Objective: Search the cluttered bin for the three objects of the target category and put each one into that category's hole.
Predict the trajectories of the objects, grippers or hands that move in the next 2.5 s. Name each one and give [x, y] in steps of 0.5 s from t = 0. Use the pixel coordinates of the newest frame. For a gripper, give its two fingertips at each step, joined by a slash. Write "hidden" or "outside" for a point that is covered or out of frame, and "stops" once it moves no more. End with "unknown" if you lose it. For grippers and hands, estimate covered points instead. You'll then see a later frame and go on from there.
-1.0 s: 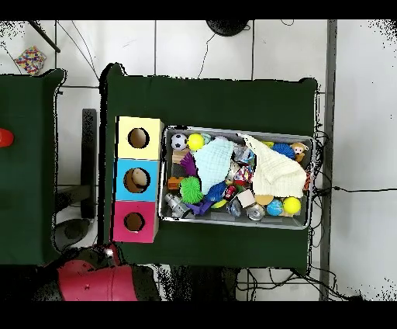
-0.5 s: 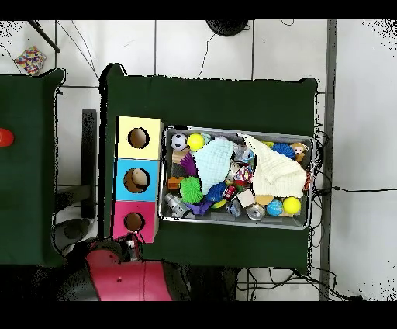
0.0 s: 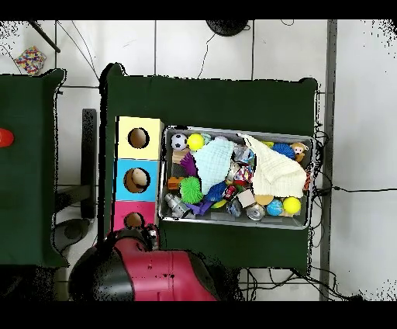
gripper: [135, 228]/[150, 225] [154, 218]/[167, 214] [167, 224]/[179, 219] [181, 226]/[192, 221] [196, 217]/[207, 213] [204, 212]/[215, 208]

